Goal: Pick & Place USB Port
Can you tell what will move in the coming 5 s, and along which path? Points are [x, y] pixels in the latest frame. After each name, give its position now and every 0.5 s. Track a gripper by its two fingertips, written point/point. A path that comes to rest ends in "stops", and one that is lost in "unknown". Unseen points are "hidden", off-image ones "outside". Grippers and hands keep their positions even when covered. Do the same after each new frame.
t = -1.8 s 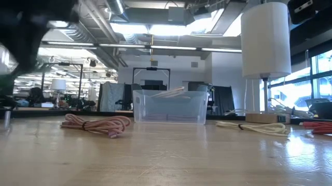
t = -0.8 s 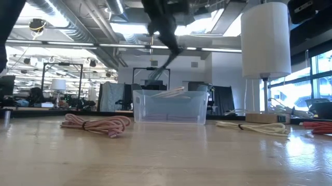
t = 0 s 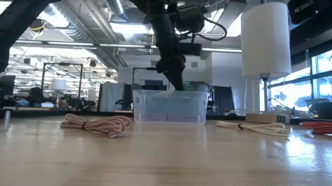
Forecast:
green cable bundle: [171, 94] [170, 89] [171, 100] [168, 110] [166, 115] [164, 117] stops
pink cable bundle: [96, 125] [96, 125] [96, 125] [96, 125] [96, 125] [96, 125] [96, 125] [96, 125] [96, 125] [99, 118] [107, 101]
clear plastic bin: [170, 107] [170, 107] [170, 107] [166, 107] [165, 107] [163, 107] stops
robot's left gripper: [181, 92]/[181, 92] [182, 81]/[182, 81] [181, 86]/[181, 86] [180, 109]/[180, 109] [183, 113]/[183, 113] [181, 110]/[182, 112] [178, 66]/[179, 66] [125, 17]/[115, 9] [92, 66]/[79, 62] [95, 99]/[82, 98] [92, 121]/[81, 122]

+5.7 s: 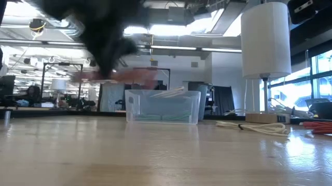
pink cable bundle: [117, 78] [171, 45] [171, 74] [168, 93] [166, 104] [163, 115] stops
robot's left gripper: [104, 82]/[103, 82] [167, 43]/[167, 43] [168, 85]/[168, 85] [163, 95]/[163, 94] [164, 106]/[164, 106] [159, 121]/[159, 121] [161, 121]/[160, 121] [165, 108]/[164, 108] [192, 39]/[192, 35] outside outside

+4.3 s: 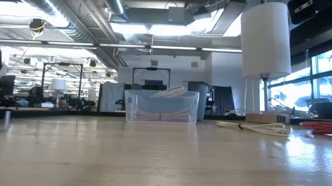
green cable bundle: [162, 117] [162, 117] [162, 117] [162, 117] [162, 117] [162, 117] [162, 117] [162, 117] [157, 117] [152, 117] [147, 117]
pink cable bundle: [162, 116] [162, 116] [162, 116] [162, 116] [162, 116] [162, 116] [162, 116] [162, 116] [157, 116] [151, 115] [146, 115]
cream cable bundle: [253, 128] [253, 128] [253, 128] [253, 128] [253, 128] [252, 128] [252, 128] [251, 128] [239, 113] [225, 94] [200, 62]
clear plastic bin: [161, 107] [161, 107] [161, 107] [161, 107] [161, 107] [161, 107] [161, 107] [161, 107] [157, 107] [151, 107] [145, 106]
robot's left gripper: outside outside outside [91, 12]/[91, 11] stops
robot's right gripper: outside outside outside outside [247, 48]/[247, 50] [246, 100]/[247, 100] [237, 119]/[239, 121] [230, 118]/[236, 122] [236, 127]/[243, 130] [233, 120]/[234, 120] [189, 45]/[189, 45]

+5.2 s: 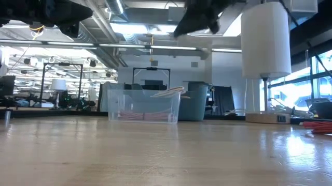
pink cable bundle: [144, 115] [144, 115] [147, 115] [150, 115] [152, 115] [150, 115] [148, 116] [149, 116] [153, 116] [157, 117] [161, 117]
cream cable bundle: [183, 41] [156, 75] [153, 91] [156, 102] [157, 111] [154, 111] [153, 112] [154, 112] [157, 112] [161, 112] [164, 112]
clear plastic bin: [144, 106] [144, 106] [147, 107] [150, 107] [152, 107] [150, 107] [149, 106] [150, 106] [154, 107] [159, 107] [162, 107]
robot's right gripper: [175, 34]/[175, 34] [147, 74]/[147, 74] [144, 100]/[144, 100] [152, 110]/[152, 110] [151, 111]/[152, 111] [146, 104]/[148, 103] [166, 104]/[166, 103] [175, 106]/[175, 106] [182, 106]/[182, 106] [190, 106]/[190, 106] [174, 84]/[174, 84]

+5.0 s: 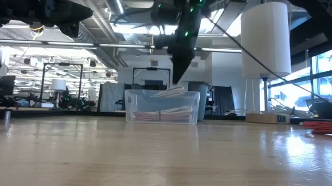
red cable bundle: [321, 127] [321, 127] [321, 127] [321, 127] [321, 127] [321, 127] [321, 127] [320, 127] [320, 127] [284, 71] [218, 29]
robot's right gripper: [174, 84]/[174, 84] [210, 29]/[210, 29] outside outside [325, 85]/[325, 85] [328, 94]/[328, 96] outside outside outside [310, 107]/[310, 107] outside/[198, 0]

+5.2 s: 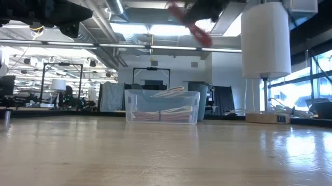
red cable bundle: [190, 25] [169, 74] [167, 86] [165, 98] [163, 110] [163, 111] [166, 112] stops
robot's left gripper: [91, 13]/[91, 12] [91, 13]/[91, 12] [91, 13]/[90, 12] [91, 13]/[91, 12] [91, 13]/[90, 12] [91, 13]/[91, 12] [91, 13]/[90, 12] [91, 13]/[90, 12] [91, 13]/[91, 12] [91, 13]/[91, 12] outside
robot's right gripper: [183, 21]/[184, 21] [163, 73]/[164, 73] [161, 89]/[161, 89] [157, 84]/[157, 84] [158, 110]/[158, 110] [157, 112]/[158, 112] [157, 93]/[161, 92] [186, 45]/[186, 48] [234, 43]/[234, 43] [262, 21]/[262, 21] [236, 23]/[236, 23]

